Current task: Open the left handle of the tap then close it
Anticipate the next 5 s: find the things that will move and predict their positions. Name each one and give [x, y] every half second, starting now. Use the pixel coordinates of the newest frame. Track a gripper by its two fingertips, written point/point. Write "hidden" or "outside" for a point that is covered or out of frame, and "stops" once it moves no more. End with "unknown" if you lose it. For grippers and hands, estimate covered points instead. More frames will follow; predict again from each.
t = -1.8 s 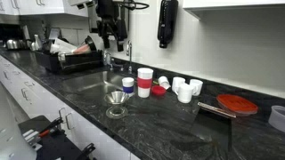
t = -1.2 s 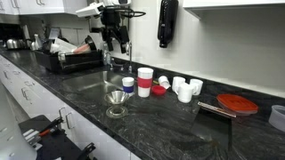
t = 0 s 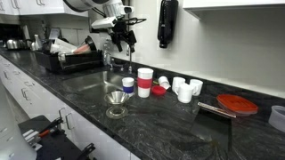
gripper: [133, 52]/[122, 51] [146, 56]/[134, 58] [148, 56]/[137, 58] [148, 57]/[136, 59] [148, 64]/[137, 63] [152, 67]/[141, 66] [153, 69]/[142, 68] [152, 71]/[141, 70] stops

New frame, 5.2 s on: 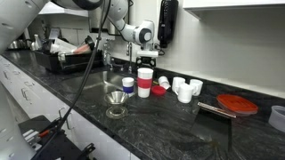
gripper: [151, 71]/[140, 71] [150, 72]/[139, 72] [149, 73]/[141, 73] [145, 74]/[142, 74] [144, 74]/[142, 74] [144, 74]/[142, 74] [144, 74]/[142, 74] [143, 74]/[141, 74] [142, 73]/[140, 73] [139, 71]/[137, 71] [139, 71]/[137, 71]

